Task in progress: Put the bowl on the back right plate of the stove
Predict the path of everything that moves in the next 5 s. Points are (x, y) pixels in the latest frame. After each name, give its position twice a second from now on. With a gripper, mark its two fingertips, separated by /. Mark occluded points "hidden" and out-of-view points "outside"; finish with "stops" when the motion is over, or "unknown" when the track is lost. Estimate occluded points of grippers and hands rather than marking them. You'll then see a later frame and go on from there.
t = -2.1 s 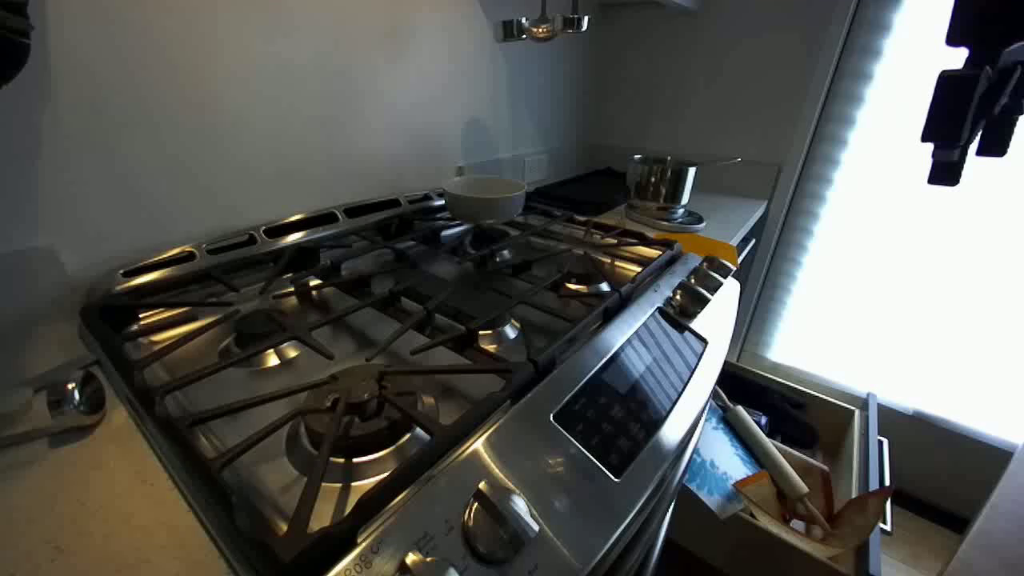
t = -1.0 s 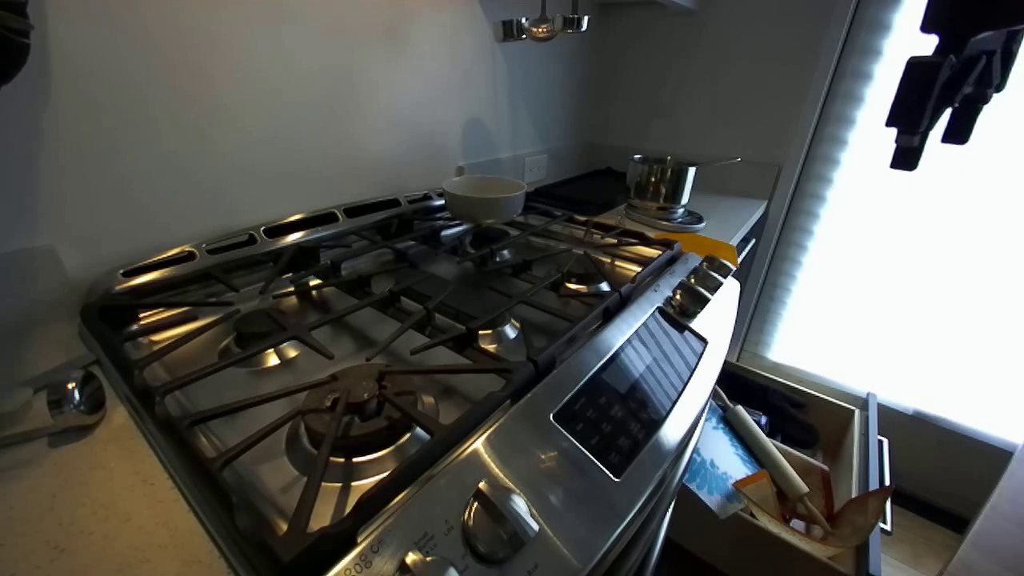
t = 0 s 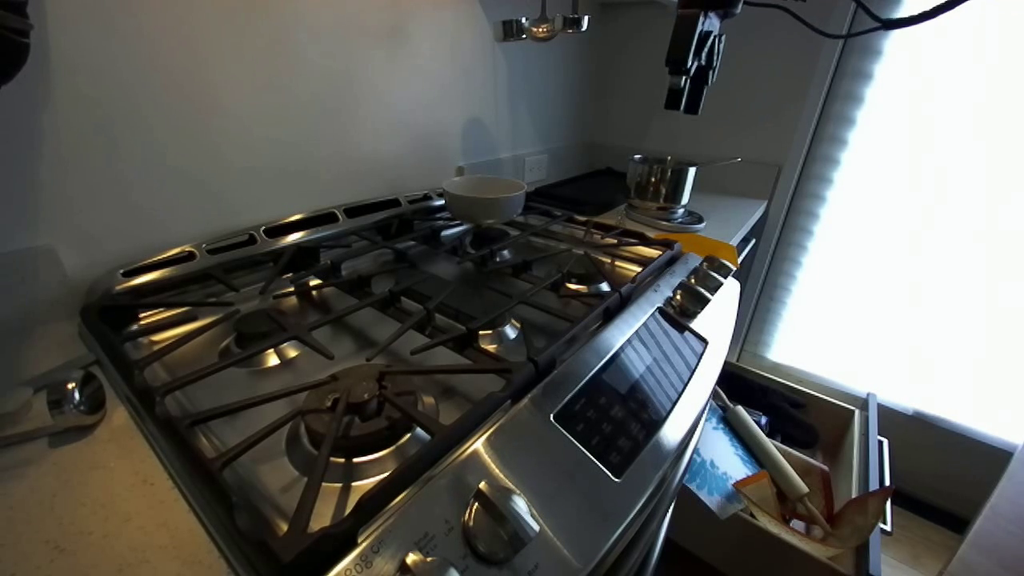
gripper: (693, 115)/(677, 111) (689, 116)/(674, 113) (624, 150)/(615, 159) (549, 168)/(547, 179) (524, 165)/(525, 188) (490, 179)/(493, 206) (485, 193)/(485, 204) (486, 207)/(486, 208) (487, 200)/(486, 208) (492, 200)/(490, 212) (493, 211)/(492, 212)

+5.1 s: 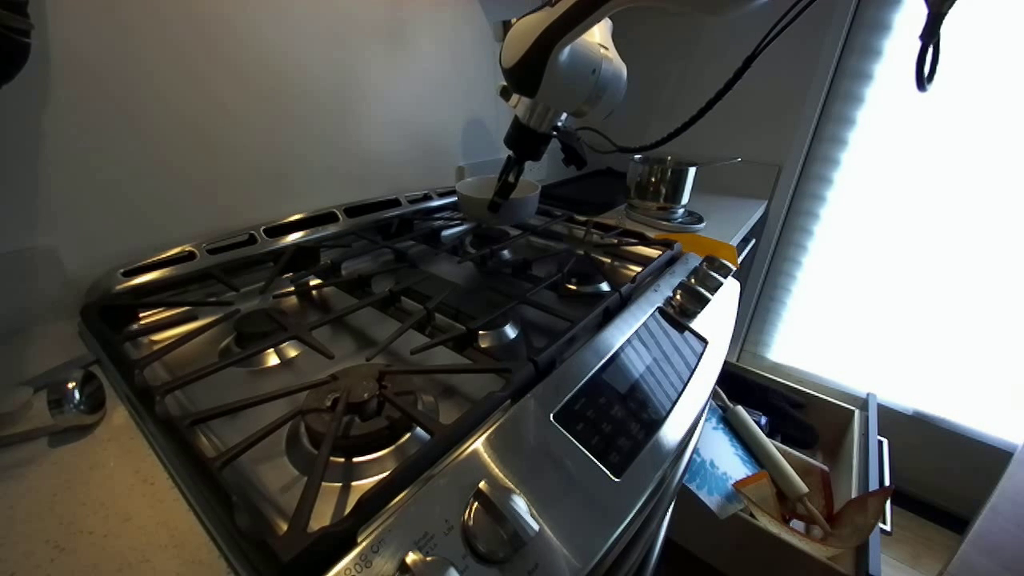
white bowl: (498, 200) (477, 196) (490, 174) (526, 163) (548, 170) (571, 175) (602, 181) (606, 191) (614, 203) (635, 210) (620, 213)
gripper: (493, 211)/(493, 212) (473, 209)/(473, 211) (478, 180)/(478, 182) (508, 182)/(507, 184) (523, 182)/(522, 185) (556, 195)/(555, 197) (582, 196)/(580, 198) (588, 196)/(587, 198) (581, 209)/(579, 210) (610, 220)/(609, 221) (592, 225)/(591, 227)

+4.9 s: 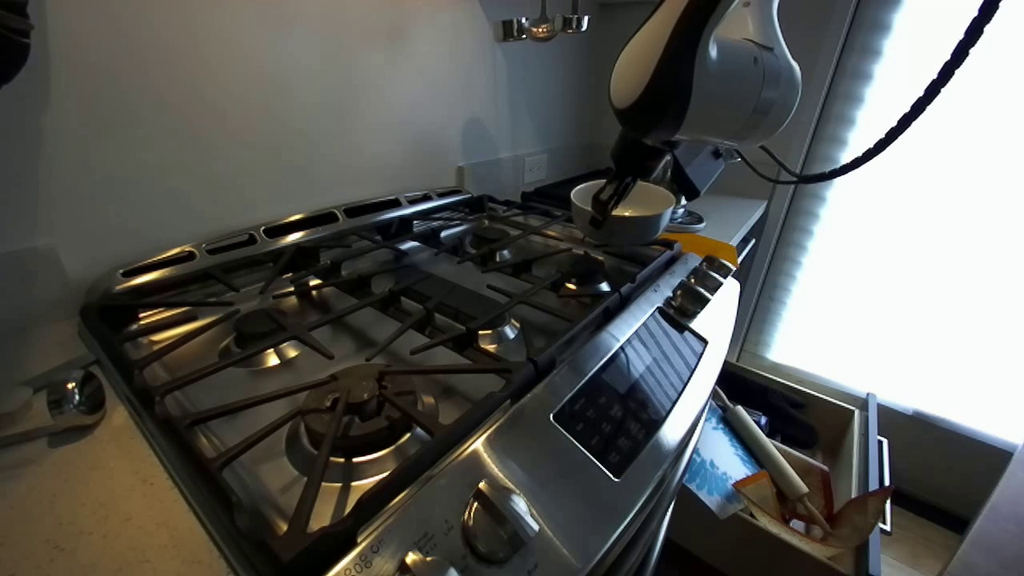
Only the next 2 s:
white bowl: (622, 213) (604, 214) (597, 215) stops
gripper: (595, 225)/(593, 226) (577, 228)/(576, 230) (570, 228)/(568, 229) (566, 229)/(564, 231) (562, 227)/(559, 230)

